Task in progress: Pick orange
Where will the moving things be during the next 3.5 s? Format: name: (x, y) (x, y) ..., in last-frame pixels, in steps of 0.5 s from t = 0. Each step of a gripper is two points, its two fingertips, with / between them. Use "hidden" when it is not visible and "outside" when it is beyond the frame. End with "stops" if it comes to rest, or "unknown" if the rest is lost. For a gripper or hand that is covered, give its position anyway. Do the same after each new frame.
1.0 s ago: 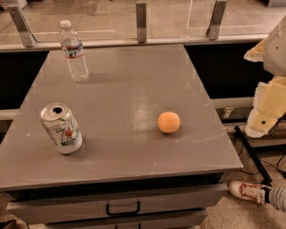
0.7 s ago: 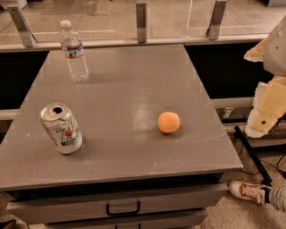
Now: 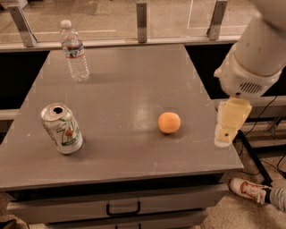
orange: (168, 123) (168, 123) (168, 123) (168, 123) (168, 123) (170, 121) (175, 115) (180, 109)
robot gripper: (222, 144)/(215, 74) (204, 152)/(200, 87) (190, 153)/(188, 89) (179, 152)/(179, 90) (174, 153)/(174, 92) (171, 150)/(172, 95) (175, 138)/(176, 97) (178, 126)/(180, 99)

